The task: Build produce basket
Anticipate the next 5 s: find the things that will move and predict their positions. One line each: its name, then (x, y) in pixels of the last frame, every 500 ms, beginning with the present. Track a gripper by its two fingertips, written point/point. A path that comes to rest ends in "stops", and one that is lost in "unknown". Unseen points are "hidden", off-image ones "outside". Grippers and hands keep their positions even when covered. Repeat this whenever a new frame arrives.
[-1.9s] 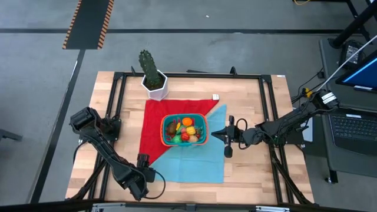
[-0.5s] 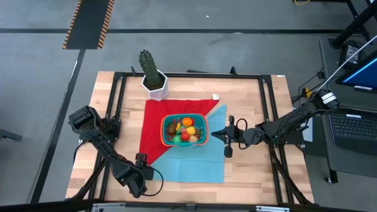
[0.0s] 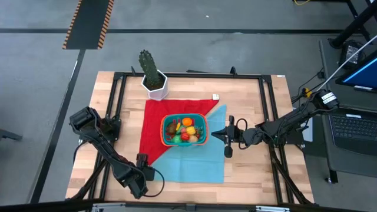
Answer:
yellow lemon: hidden hidden (149, 169) (156, 170) (166, 162) (172, 146) (177, 132) (181, 124) (181, 124) hidden hidden
robot's left gripper: (148, 169)/(146, 178) (146, 168)/(145, 176) (149, 161)/(149, 170) (161, 168)/(160, 177) (169, 158)/(169, 167) (175, 137)/(177, 145) (179, 128)/(182, 135) (179, 119)/(182, 126) (175, 123)/(177, 130) (173, 123)/(175, 131) (172, 123)/(174, 131)

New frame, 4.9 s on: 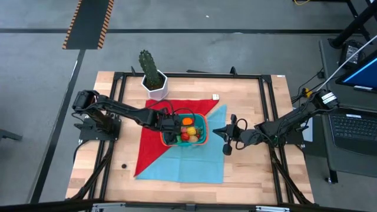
round orange fruit: (187, 122) (195, 124) stops
robot's left gripper: (173, 123)/(176, 131) (167, 126)/(169, 136) (144, 145)/(145, 155) (125, 158)/(127, 168) (123, 169)/(125, 179) (123, 169)/(126, 178) (122, 164)/(126, 172) (121, 162)/(126, 170) (122, 162)/(126, 170) stops

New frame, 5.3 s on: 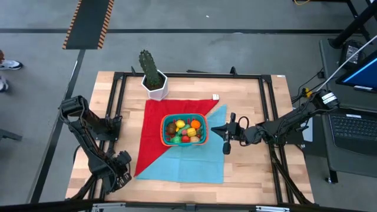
small dark berry: hidden hidden (139, 168) (153, 174) (173, 167) (185, 156) (186, 142) (188, 127) hidden hidden hidden
robot's left gripper: (124, 165)/(126, 167) (124, 168)/(126, 170) (137, 167)/(138, 170) (155, 173)/(155, 176) (175, 165)/(174, 169) (187, 156)/(186, 159) (192, 132)/(192, 135) (190, 123)/(190, 126) (184, 124)/(184, 127) (179, 123)/(180, 125) (179, 123)/(180, 126)

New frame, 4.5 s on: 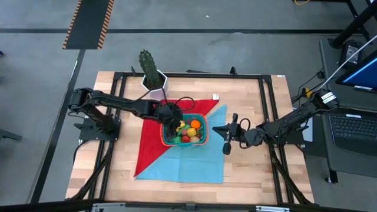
robot's left gripper: (179, 123)/(180, 125) (179, 123)/(180, 126) (179, 120)/(180, 125) (182, 128)/(182, 134) (163, 145)/(161, 151) (152, 137)/(151, 140) (155, 129)/(155, 129) (155, 127)/(155, 127) (156, 124)/(156, 125) stops
robot's right gripper: (213, 129)/(213, 128) (213, 129)/(213, 129) (213, 129)/(213, 129) (214, 129)/(214, 129) (227, 134)/(227, 134) (237, 128)/(237, 127) (242, 122)/(242, 122) (238, 123)/(238, 123) (237, 125)/(237, 124) (237, 125)/(237, 124) (239, 120)/(239, 119)

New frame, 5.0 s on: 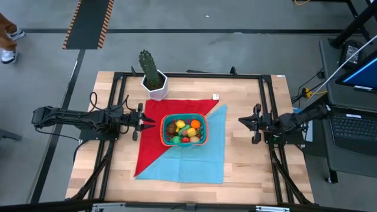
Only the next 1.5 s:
robot's right gripper: (239, 120)/(239, 119) (238, 112)/(238, 111) stops

